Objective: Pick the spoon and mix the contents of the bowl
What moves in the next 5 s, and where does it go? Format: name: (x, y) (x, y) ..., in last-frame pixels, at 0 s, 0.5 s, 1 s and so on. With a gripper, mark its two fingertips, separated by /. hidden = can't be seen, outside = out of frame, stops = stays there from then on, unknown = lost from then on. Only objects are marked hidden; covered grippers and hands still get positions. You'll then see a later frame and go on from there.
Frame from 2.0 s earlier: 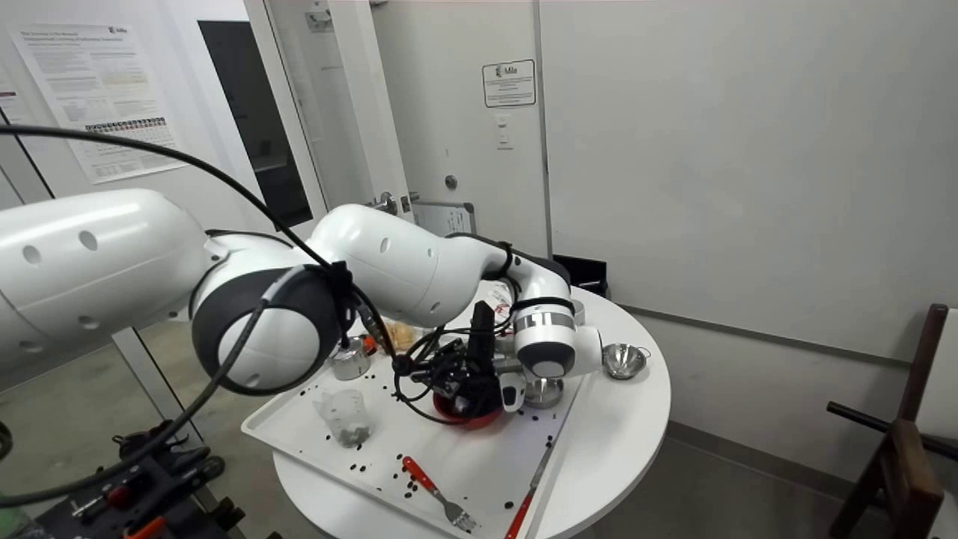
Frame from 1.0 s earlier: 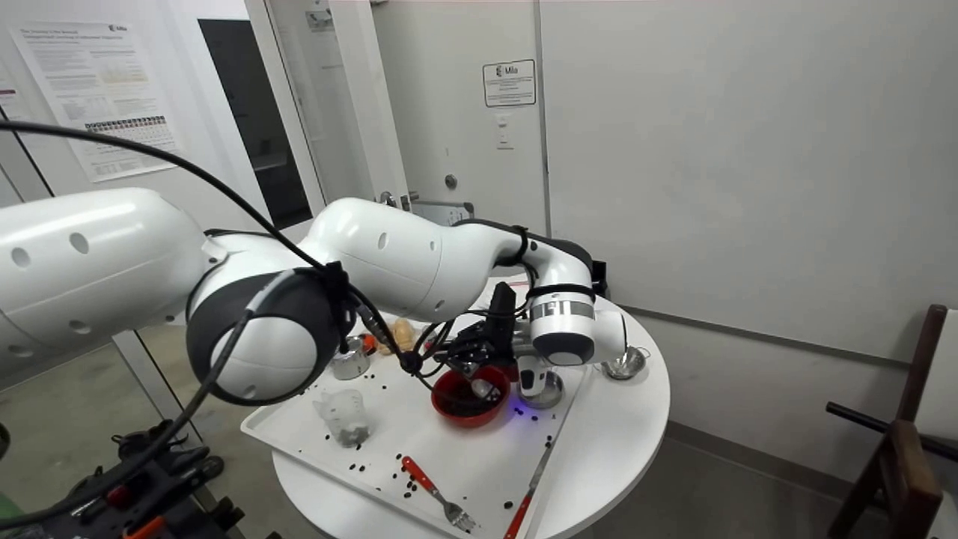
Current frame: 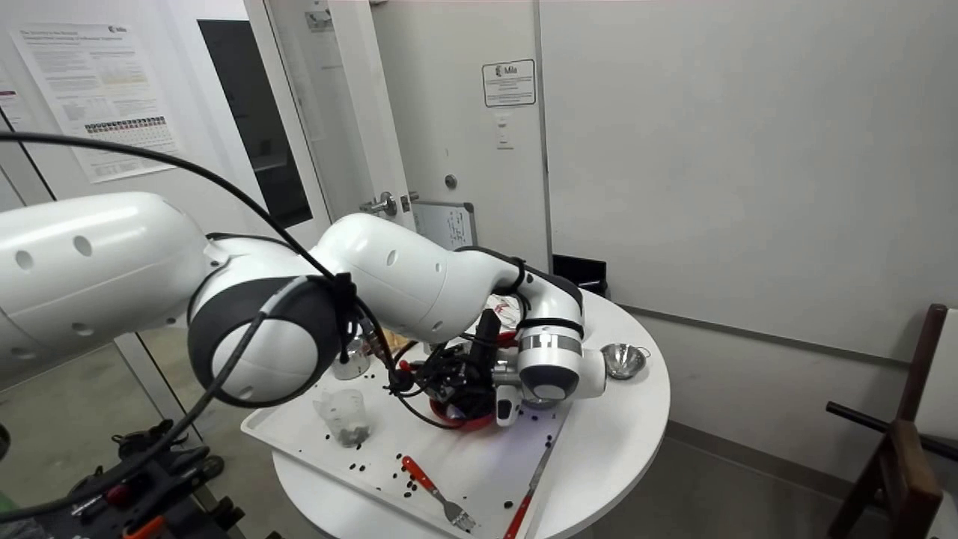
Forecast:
red-handled metal spoon: (436, 389) (430, 368) (438, 364) (451, 364) (469, 374) (461, 380) (445, 370) (428, 360) (439, 362) (452, 364) (465, 367)
gripper: (404, 380)/(407, 373) (398, 364)/(400, 357) (408, 356)/(411, 349) (422, 351)/(425, 345) (447, 358)/(451, 351) (431, 367)/(435, 360) (389, 369)/(391, 362) (397, 357)/(399, 350) (416, 347)/(419, 340) (434, 341)/(438, 334) (440, 350)/(445, 343)

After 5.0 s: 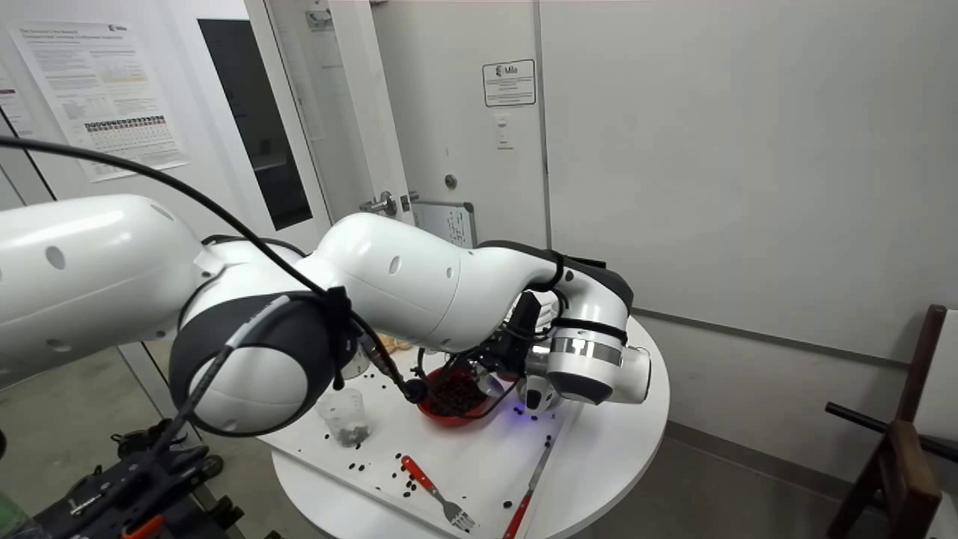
red-handled metal spoon: (465, 367) (469, 358) (473, 355) (478, 353) (498, 365) (527, 384) (555, 404) (550, 427) (532, 452) (511, 460) (504, 448)
gripper: (440, 350)/(445, 343) (445, 346)/(449, 339) (440, 348)/(443, 340) (444, 349)/(445, 341) (466, 370)/(467, 361) (503, 393)/(503, 384) (528, 411)/(526, 402) (506, 453)/(502, 446) (507, 487)/(499, 483) (497, 490)/(488, 484) (486, 477)/(477, 472)

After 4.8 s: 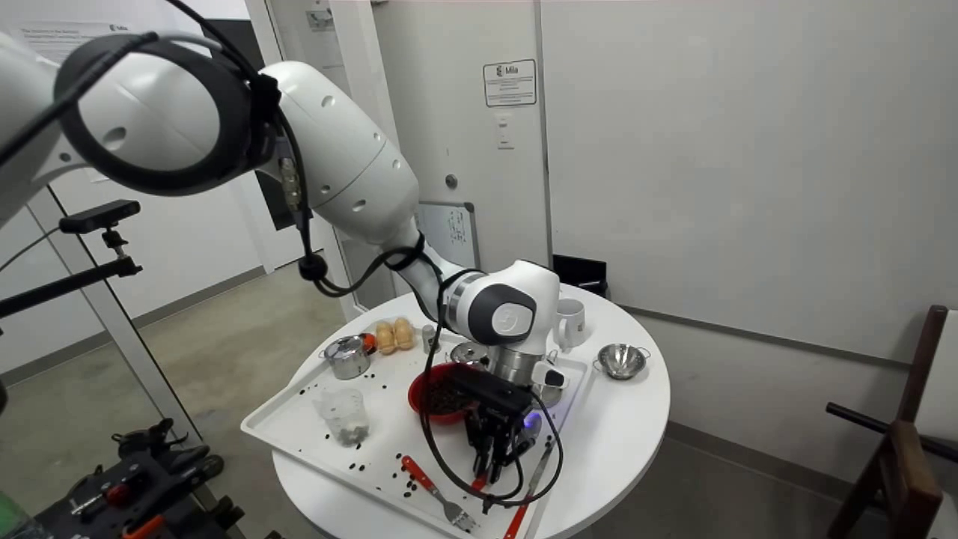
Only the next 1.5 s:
gripper: (491, 485)/(482, 479) (479, 472)/(470, 466) (480, 476)/(465, 463) unknown

